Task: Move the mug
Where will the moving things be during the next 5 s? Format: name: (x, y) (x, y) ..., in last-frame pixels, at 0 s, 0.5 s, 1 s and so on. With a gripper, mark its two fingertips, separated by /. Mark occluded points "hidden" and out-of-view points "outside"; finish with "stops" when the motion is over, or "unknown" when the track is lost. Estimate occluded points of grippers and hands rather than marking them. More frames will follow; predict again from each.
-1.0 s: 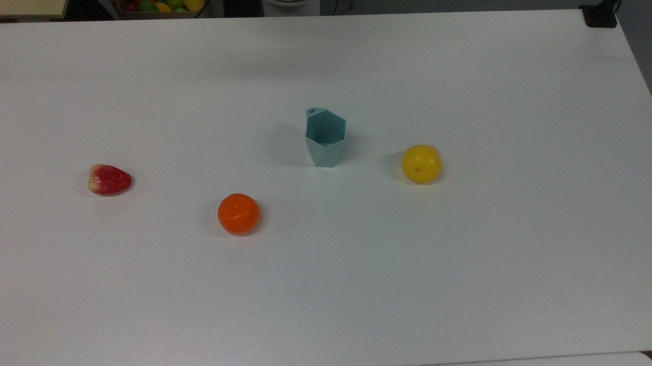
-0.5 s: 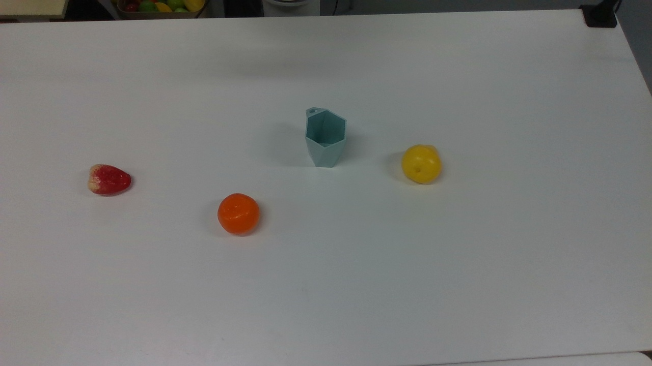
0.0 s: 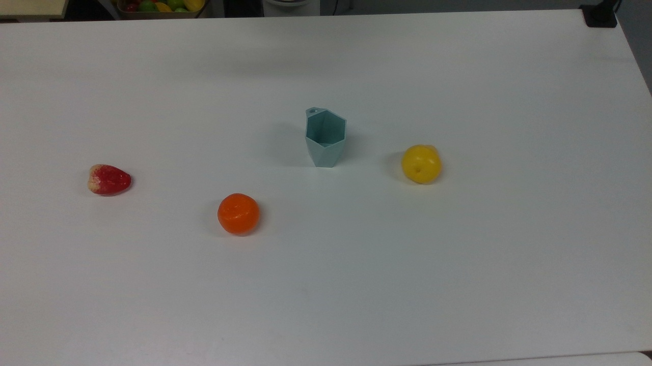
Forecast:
teal hexagonal mug: (326, 137) (326, 137) (326, 137) (326, 137) (326, 137) (326, 137) (326, 137) (326, 137) (326, 137) (326, 137) (312, 129)
gripper: outside outside (180, 8)/(233, 1) (223, 59)/(270, 44) (249, 74)/(291, 56) (272, 94)/(309, 76) (301, 111)/(325, 100) (303, 115)/(323, 105) (307, 122)/(320, 116) stops

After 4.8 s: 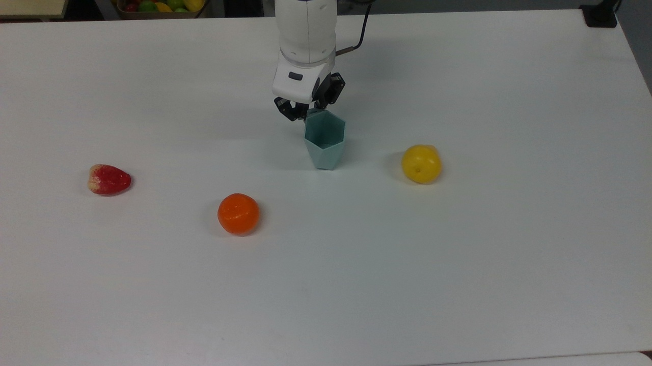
teal hexagonal mug: (325, 138) (292, 114) (256, 93) (216, 90) (228, 104) (227, 120) (232, 122) stops
gripper: (307, 121)/(318, 117) (290, 99)/(302, 95) (245, 72)/(258, 69) (213, 70)/(226, 68) (226, 85)/(239, 84) (228, 100)/(240, 100) (234, 101)/(246, 101) (230, 101)/(249, 100) (221, 97)/(254, 96) (192, 55)/(241, 58) (169, 11)/(221, 21)

